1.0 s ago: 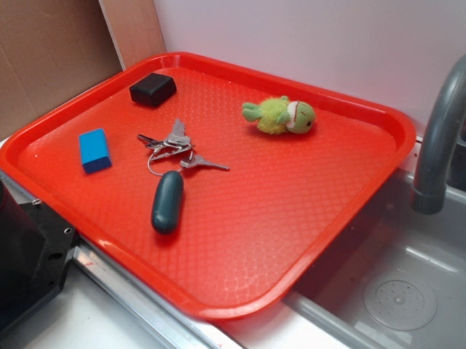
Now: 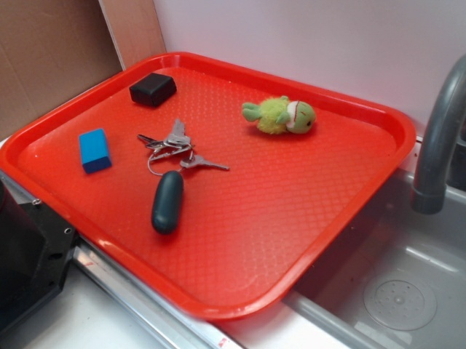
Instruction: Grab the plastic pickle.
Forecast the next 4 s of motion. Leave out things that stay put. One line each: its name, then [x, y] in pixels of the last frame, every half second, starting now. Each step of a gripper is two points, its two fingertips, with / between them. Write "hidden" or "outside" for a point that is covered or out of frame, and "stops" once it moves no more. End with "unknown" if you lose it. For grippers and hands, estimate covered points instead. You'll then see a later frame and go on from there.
dark green plastic pickle: [167, 202] [167, 202] [167, 202] [167, 202] [167, 202] [167, 202] [167, 202] [165, 207] [163, 211]
robot's right gripper: outside [129, 20]/[191, 33] [132, 50]/[190, 66] [152, 86]/[210, 95] [173, 160]/[232, 177] [147, 160]/[201, 178] [149, 167]/[201, 187] [160, 189]/[210, 214] [154, 206]/[196, 229]

